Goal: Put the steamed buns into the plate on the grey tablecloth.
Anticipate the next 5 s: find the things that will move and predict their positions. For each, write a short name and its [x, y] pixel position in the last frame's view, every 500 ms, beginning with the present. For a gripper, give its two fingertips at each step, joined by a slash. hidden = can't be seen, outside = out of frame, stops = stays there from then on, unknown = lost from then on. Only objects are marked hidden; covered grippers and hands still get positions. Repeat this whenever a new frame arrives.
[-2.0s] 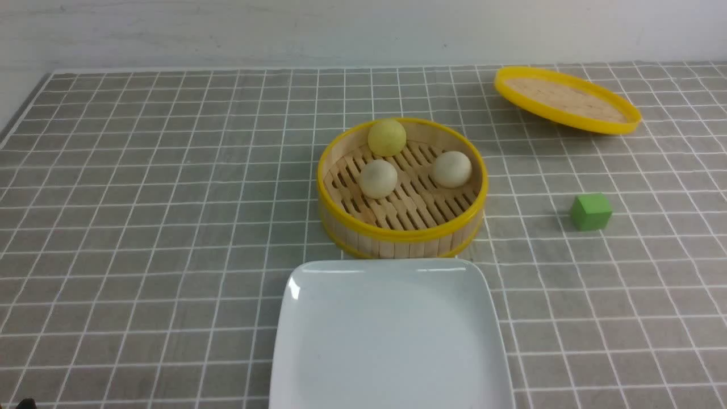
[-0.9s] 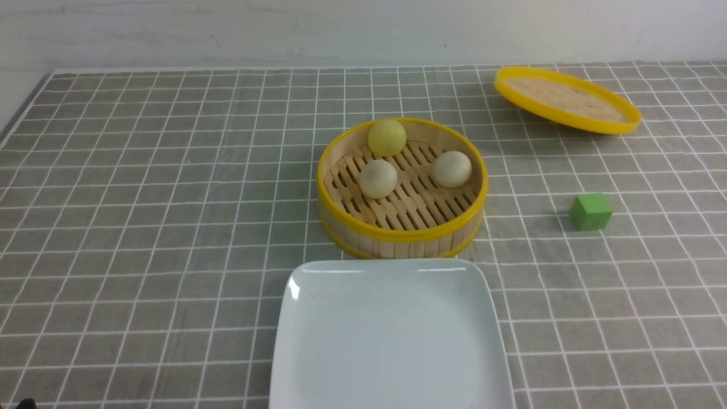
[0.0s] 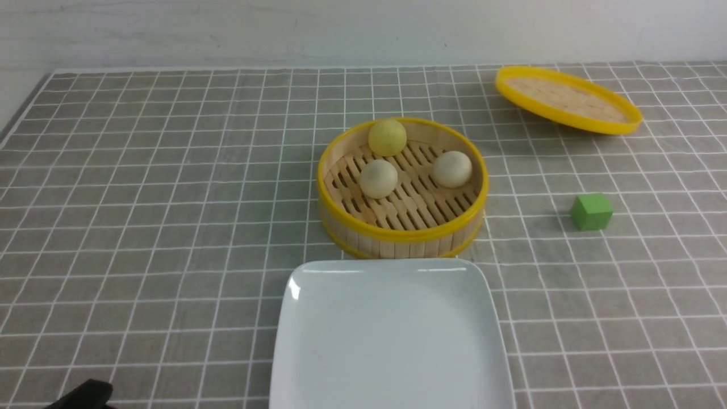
white steamed bun: [451, 169] [451, 169] [451, 169] [452, 169] [455, 168] [452, 220] [448, 285] [439, 346] [423, 377] [433, 372] [431, 372]
robot's left gripper: outside/[100, 391] [85, 369]/[85, 369] [110, 403]/[110, 403] outside/[111, 406] [102, 406]/[112, 402] [99, 407]/[113, 401] [93, 398]/[109, 392] [93, 406]/[112, 399] [146, 312]/[169, 304] [306, 186]/[338, 182] [367, 160]/[405, 161]
robot's right gripper: outside outside [512, 196]/[533, 197] [454, 151]/[484, 143] [437, 168]/[459, 160] [469, 127]/[472, 126] [473, 306]/[476, 305] [427, 319]/[456, 310] [587, 273]/[587, 273] [711, 394]/[711, 394] [708, 390]/[708, 390]

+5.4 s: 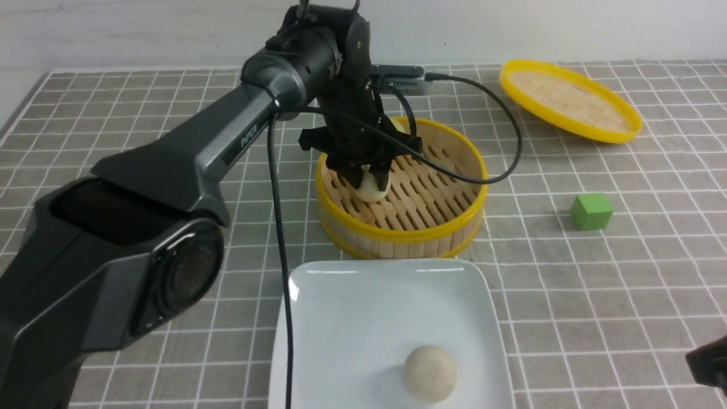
white steamed bun: [371, 183] [352, 47] [342, 326] [369, 328] [390, 325] [383, 301] [383, 309] stops
robot's left gripper: [363, 183]/[386, 185] [346, 40]/[350, 41] [330, 318]/[334, 318] [351, 310]/[374, 311] [345, 272]/[386, 279] [380, 146]/[380, 146] [362, 128]/[395, 130] [369, 146]/[409, 146] [359, 134]/[393, 135] [357, 142]/[388, 144] [362, 147]/[369, 148]
robot's right gripper: [695, 366]/[697, 365] [687, 374]/[688, 373] [681, 380]/[684, 379] [680, 383]/[684, 381] [676, 375]/[680, 373] [669, 368]/[673, 367] [666, 373]/[671, 371] [663, 374]/[669, 372] [660, 369]/[666, 368] stops

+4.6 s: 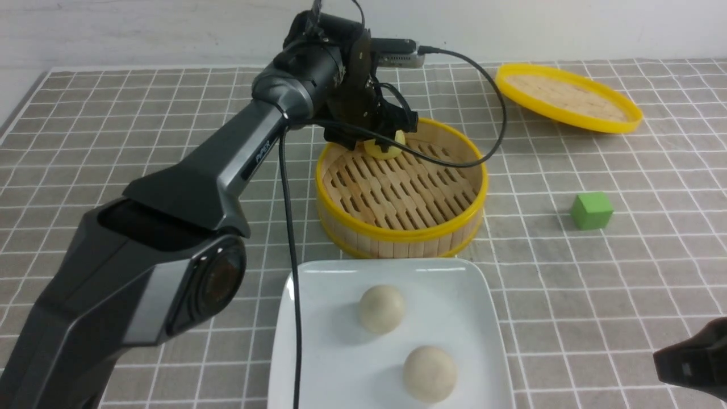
yellow steamed bun: [384, 140] [379, 141] [349, 35] [342, 165] [336, 295] [331, 371] [330, 368] stops
robot's left gripper: [357, 144]/[386, 147] [364, 146]/[366, 146] [341, 29]/[343, 29] [277, 225]/[279, 225] [319, 367]/[322, 367] [322, 351]/[340, 350] [303, 263]/[346, 265] [306, 248]/[318, 250] [317, 227]/[317, 227] [294, 210]/[294, 210] [90, 262]/[91, 262]
robot's right gripper: [657, 366]/[666, 364] [657, 366]/[666, 364] [655, 362]/[665, 360] [652, 353]/[663, 351] [658, 354]/[669, 351] outside outside outside outside outside outside

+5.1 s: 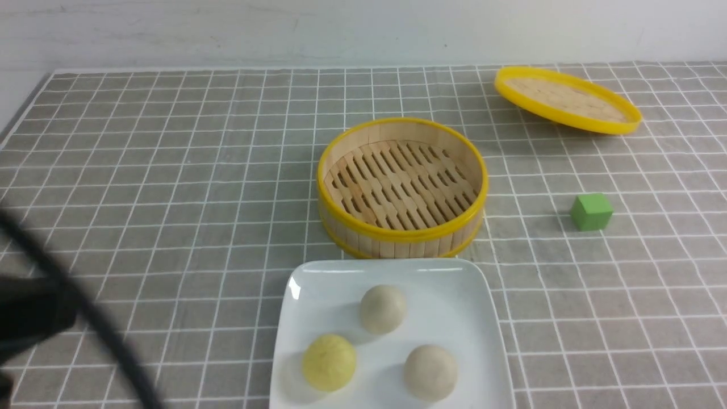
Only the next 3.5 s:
robot's left gripper: [72, 294]/[72, 295] [89, 322]/[90, 323] [66, 350]/[68, 351] [6, 391]/[10, 391] outside outside outside outside

